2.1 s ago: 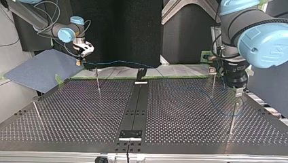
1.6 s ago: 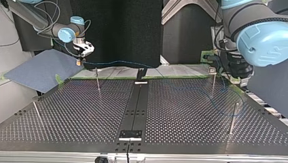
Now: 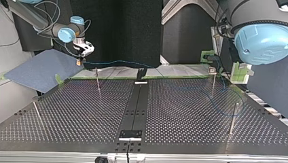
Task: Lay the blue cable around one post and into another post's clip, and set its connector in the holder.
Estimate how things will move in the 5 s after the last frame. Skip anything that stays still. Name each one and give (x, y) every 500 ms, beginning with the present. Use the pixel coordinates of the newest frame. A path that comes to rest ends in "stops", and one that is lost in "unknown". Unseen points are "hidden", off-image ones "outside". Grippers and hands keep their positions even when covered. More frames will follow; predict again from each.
robot's left gripper: (239, 62) (240, 61) (230, 67) (202, 62) (179, 61) (155, 55) (143, 45) (116, 43) (100, 43) (105, 64) (104, 69)

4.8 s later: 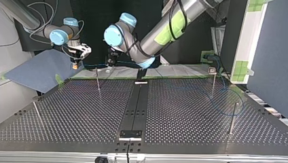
robot's left gripper: (108, 68) (105, 66) (111, 62) (113, 59) (117, 59) (130, 57) (134, 44) (130, 45) (122, 53) (123, 56) (122, 60)

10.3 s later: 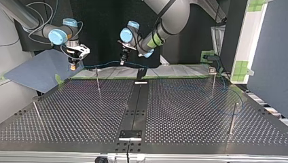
robot's left gripper: (122, 64) (122, 64) (120, 65) (115, 68) (113, 67) (115, 68) (117, 71) (115, 70) (116, 70) (117, 73) (116, 73)
robot's right gripper: (75, 66) (74, 66) (70, 64) (71, 65) (70, 64) (68, 63) stops

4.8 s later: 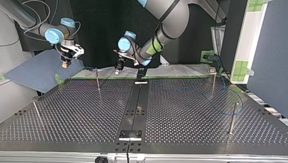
robot's left gripper: (116, 73) (116, 73) (117, 74) (116, 74) (115, 74) (115, 75) (114, 78) (115, 79) (114, 74) (112, 71) (111, 65)

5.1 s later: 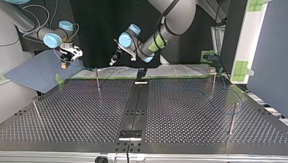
robot's left gripper: (112, 62) (111, 59) (112, 62) (111, 62) (112, 62) (112, 62) (114, 62) (118, 65) (121, 67) (130, 69) (144, 70)
robot's right gripper: (66, 65) (67, 65) (68, 65) (68, 65) (69, 65) (69, 65) (69, 65) (71, 65) stops

